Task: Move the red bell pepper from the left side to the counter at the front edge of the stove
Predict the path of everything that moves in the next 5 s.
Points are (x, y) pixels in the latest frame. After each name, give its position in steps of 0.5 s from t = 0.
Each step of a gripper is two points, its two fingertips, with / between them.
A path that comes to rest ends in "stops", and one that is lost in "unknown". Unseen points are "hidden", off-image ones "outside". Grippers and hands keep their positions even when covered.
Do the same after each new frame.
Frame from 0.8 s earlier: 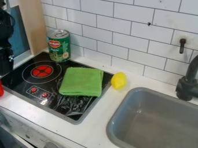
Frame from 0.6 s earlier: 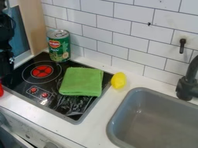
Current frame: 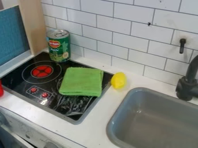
red bell pepper: (1, 88) (1, 88) (1, 88) (1, 88) (0, 89) (0, 91) (10, 76) (37, 74) (50, 90) (50, 104) (46, 105)
black robot gripper: outside outside outside outside outside outside (10, 61)/(7, 57) (31, 66)/(28, 63) (44, 82)/(42, 78) (45, 99)/(42, 94) (40, 100)/(38, 95)

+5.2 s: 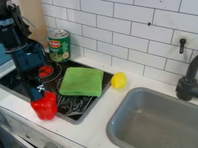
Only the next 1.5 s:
red bell pepper: (45, 105) (37, 109) stops
black robot gripper: (38, 100)/(37, 95) (31, 103)/(29, 98) (26, 103)/(19, 96) (22, 69)/(13, 63)

